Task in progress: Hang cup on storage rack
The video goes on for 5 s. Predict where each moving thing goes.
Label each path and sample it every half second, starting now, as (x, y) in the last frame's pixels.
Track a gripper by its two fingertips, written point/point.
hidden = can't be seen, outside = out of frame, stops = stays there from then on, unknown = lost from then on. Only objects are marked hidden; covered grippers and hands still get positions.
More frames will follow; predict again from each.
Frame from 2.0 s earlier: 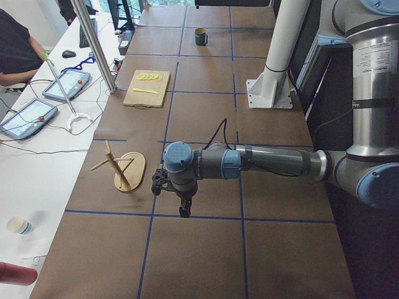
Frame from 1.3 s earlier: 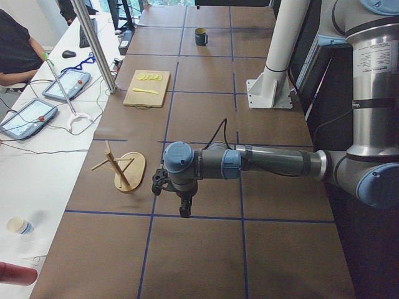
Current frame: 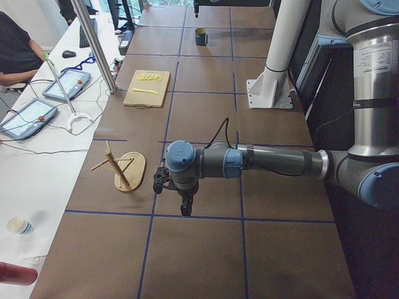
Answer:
dark teal cup with yellow interior: (201, 37) (201, 37) (201, 37) (200, 38) (199, 40) (193, 50) (185, 64) (185, 81) (186, 84) (187, 86) (188, 88)
robot's left gripper: (189, 212)/(192, 190) (189, 211)/(192, 189) (188, 210)/(192, 188) (188, 210)/(192, 188) (188, 209)/(191, 187) (188, 209)/(192, 187) (187, 209)/(191, 187) (186, 209)/(191, 187) (186, 208)/(191, 186) (188, 206)/(192, 184) (183, 197)/(190, 176)
robot's right gripper: (197, 18)/(196, 13) (196, 28)/(195, 24) (198, 32)/(198, 28) (200, 34)/(199, 31) (199, 36)/(199, 36) (189, 43)/(189, 43) (185, 61)/(185, 61) (185, 77)/(185, 77) (189, 82)/(189, 82) (188, 83)/(189, 81) (186, 73)/(189, 67)

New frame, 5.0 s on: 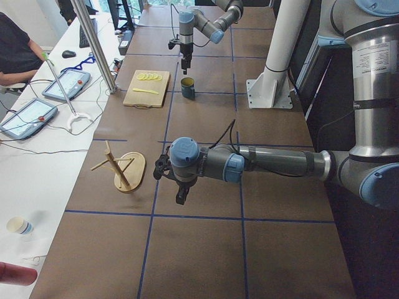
dark teal cup with yellow interior: (188, 88) (188, 88) (188, 88) (188, 88) (188, 88) (188, 88) (188, 88) (188, 88) (188, 87) (183, 85) (171, 79)
robot's left gripper: (183, 198)/(190, 178) (176, 167)/(189, 152) (175, 129)/(190, 120) (184, 103)/(197, 96) (188, 94)/(200, 88) (190, 94)/(202, 88) (188, 95)/(199, 89) (187, 96)/(198, 91) (190, 95)/(198, 92) (193, 93)/(196, 91) (183, 83)/(185, 81)
robot's right gripper: (186, 75)/(189, 70) (185, 43)/(189, 39) (186, 31)/(188, 27) (188, 24)/(189, 20) stops

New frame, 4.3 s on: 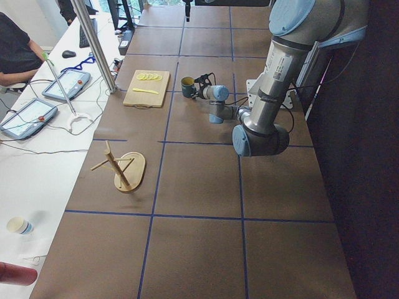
dark teal cup with yellow interior: (188, 87) (176, 82) (164, 77) (139, 82) (118, 91) (104, 110) (100, 123) (102, 131) (104, 140) (104, 147) (103, 153)
robot's left gripper: (192, 94)/(197, 92) (190, 88)/(193, 86) (173, 83)/(175, 80) (150, 82)/(151, 78) (125, 85)/(123, 82) (111, 104)/(108, 102) (103, 120)/(100, 119) (104, 127)/(100, 127) (111, 134)/(107, 134) (113, 140)/(110, 139) (116, 139)/(107, 138)

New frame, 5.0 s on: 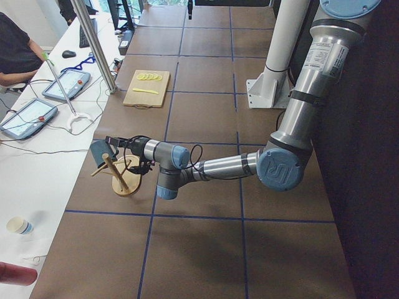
robot's left gripper: (116, 139)/(108, 138) (122, 123)/(107, 119) (137, 112)/(130, 96) (142, 143)/(145, 124) (139, 165)/(148, 147) (140, 187)/(150, 169) (145, 201)/(155, 183) (155, 204)/(165, 184) (155, 202)/(166, 182) (163, 214)/(172, 193) (173, 214)/(181, 193)
robot's right gripper: (191, 21)/(191, 16) (191, 21)/(191, 16) (191, 21)/(192, 16) (192, 21)/(192, 16) (192, 21)/(193, 16) (193, 20)/(194, 15) (195, 15)/(195, 10) (198, 13)/(198, 8) (199, 14)/(199, 9) (199, 12)/(199, 7) (201, 7)/(202, 2)

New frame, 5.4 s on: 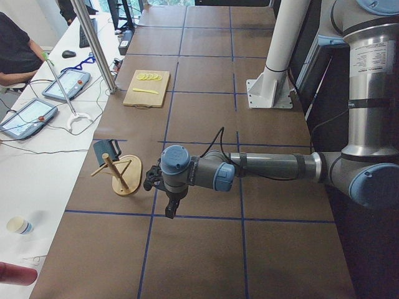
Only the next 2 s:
robot's left gripper: (173, 214)/(182, 193) (174, 223)/(183, 203) (178, 217)/(185, 197) (181, 217)/(188, 196) (182, 215)/(188, 193)

